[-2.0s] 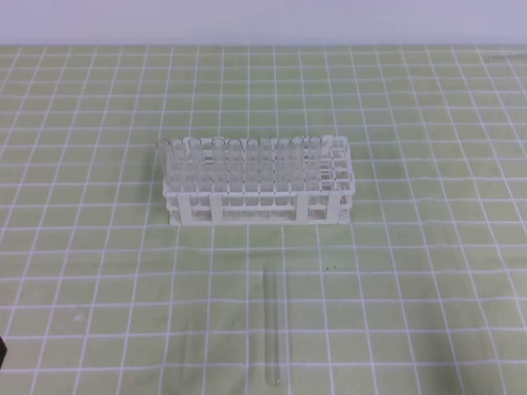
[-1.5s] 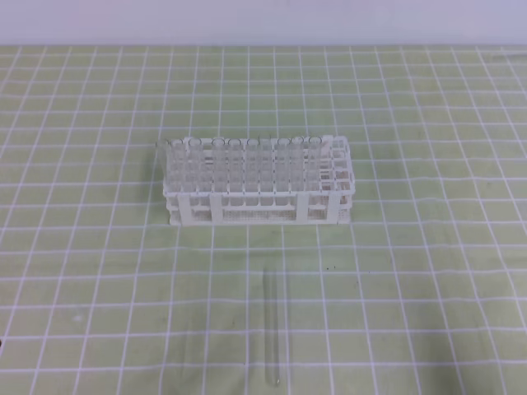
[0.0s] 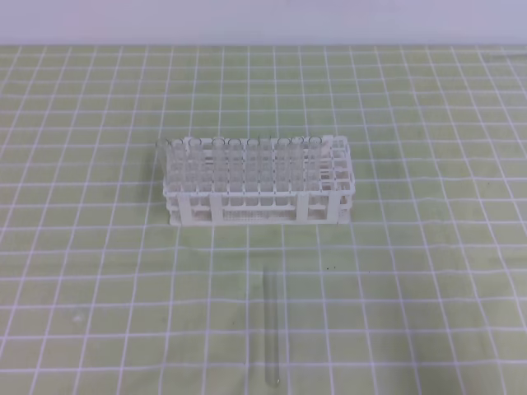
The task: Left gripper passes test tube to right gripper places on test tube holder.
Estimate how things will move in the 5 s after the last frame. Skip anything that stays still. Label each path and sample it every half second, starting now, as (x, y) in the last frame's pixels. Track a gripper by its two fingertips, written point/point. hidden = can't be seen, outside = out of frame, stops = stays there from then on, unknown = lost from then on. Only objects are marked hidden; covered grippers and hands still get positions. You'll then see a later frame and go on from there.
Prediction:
left gripper: outside outside outside (251, 306)/(284, 311) (257, 311)/(298, 328) (256, 328)/(301, 341) (265, 349)/(303, 360) (262, 350)/(293, 360) (254, 348)/(283, 358) (251, 346)/(278, 356) (253, 339)/(269, 347)

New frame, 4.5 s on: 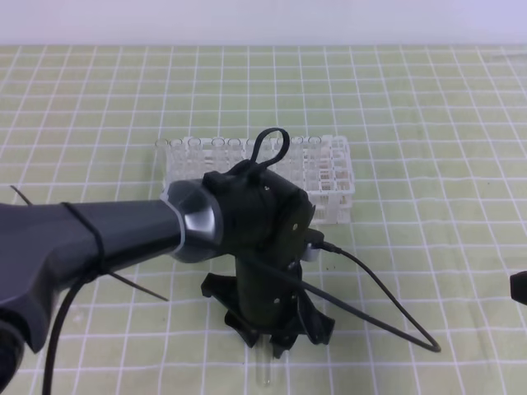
clear glass test tube: (268, 325) (273, 316) (286, 281) (239, 244) (205, 245) (185, 266) (196, 273) (197, 264) (196, 249) (197, 240) (203, 241)
left gripper: (250, 346)/(278, 356) (254, 337)/(269, 345) (263, 305)/(278, 313) (222, 270)/(239, 282) (195, 267)/(214, 282) (184, 281)/(202, 295) (194, 287)/(212, 301) (197, 278)/(215, 290) (197, 263)/(214, 277) (198, 256)/(214, 270) (203, 260)/(219, 274)
right gripper: (511, 294)/(513, 277) (511, 294)/(513, 278) (511, 296)/(512, 280) (481, 282)/(485, 267) (445, 231)/(452, 213) (409, 161)/(421, 142) (360, 243)/(370, 227) (260, 255)/(306, 207) (200, 227)/(257, 179) (163, 205)/(222, 161) (156, 199)/(210, 159)

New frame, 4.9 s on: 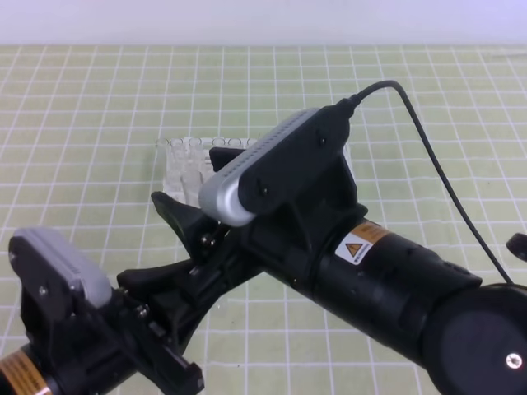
clear glass test tube: (203, 242) (203, 239) (203, 238) (205, 237) (207, 237) (212, 232) (232, 215) (290, 221) (342, 244) (348, 244) (350, 241)
left gripper: (203, 262)/(219, 275) (203, 257)/(221, 270) (207, 257)/(227, 273) (208, 257)/(228, 273) (208, 257)/(229, 273) (204, 251)/(236, 276) (176, 262)/(207, 287) (83, 310)/(106, 332) (39, 361)/(55, 380) (84, 375)/(98, 391) (82, 373)/(96, 390)
right gripper: (155, 198)/(212, 156) (158, 200)/(204, 167) (153, 184)/(199, 155) (156, 182)/(188, 162) (158, 180)/(179, 167) (164, 174)/(184, 161) (184, 157)/(205, 143) (244, 163)/(265, 149) (300, 191)/(319, 175) (307, 188)/(326, 174) (311, 185)/(330, 171)

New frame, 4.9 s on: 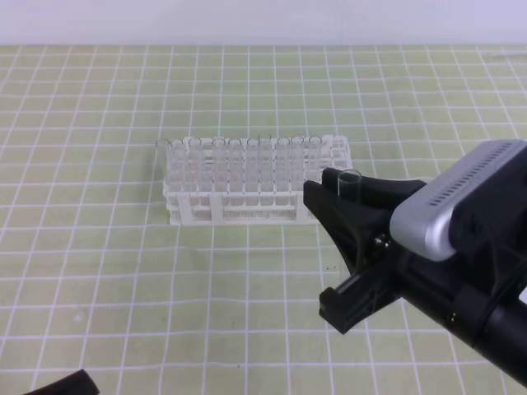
clear glass test tube: (348, 244) (361, 227) (383, 212) (441, 205) (441, 158) (407, 122) (376, 108) (348, 104) (337, 128) (334, 130) (333, 132)
right gripper: (307, 188)/(326, 174) (327, 169)/(348, 156) (355, 153)/(378, 140) (419, 146)/(444, 132) (417, 102)/(441, 89) (386, 68)/(407, 55) (359, 54)/(378, 45) (333, 53)/(349, 45) (320, 81)/(334, 75) (316, 85)/(330, 79) (315, 88)/(329, 81)

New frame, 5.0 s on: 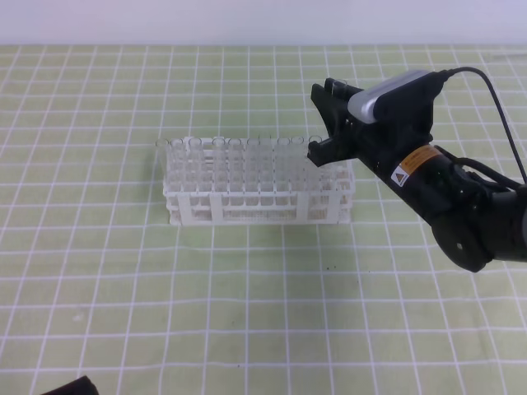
clear glass test tube: (333, 132) (332, 138) (331, 144) (332, 162) (333, 173) stops
right gripper: (315, 88)/(329, 81) (314, 94)/(328, 88) (312, 101)/(326, 94) (309, 100)/(329, 90) (320, 84)/(348, 70) (378, 75)/(398, 62) (439, 153)/(453, 139) (480, 253)/(492, 239) outside outside outside

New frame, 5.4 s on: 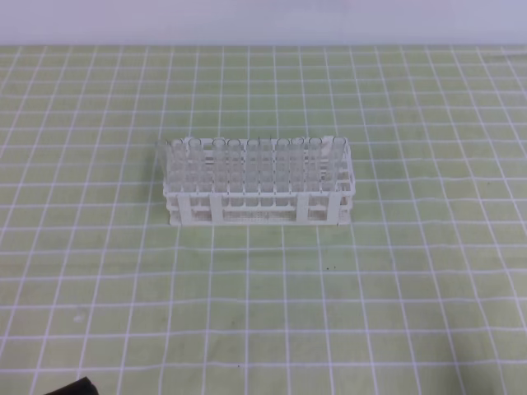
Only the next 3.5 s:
left gripper: (85, 379)/(97, 393) (71, 364)/(85, 379) (63, 355)/(77, 371) outside outside (0, 351)/(3, 359) stops

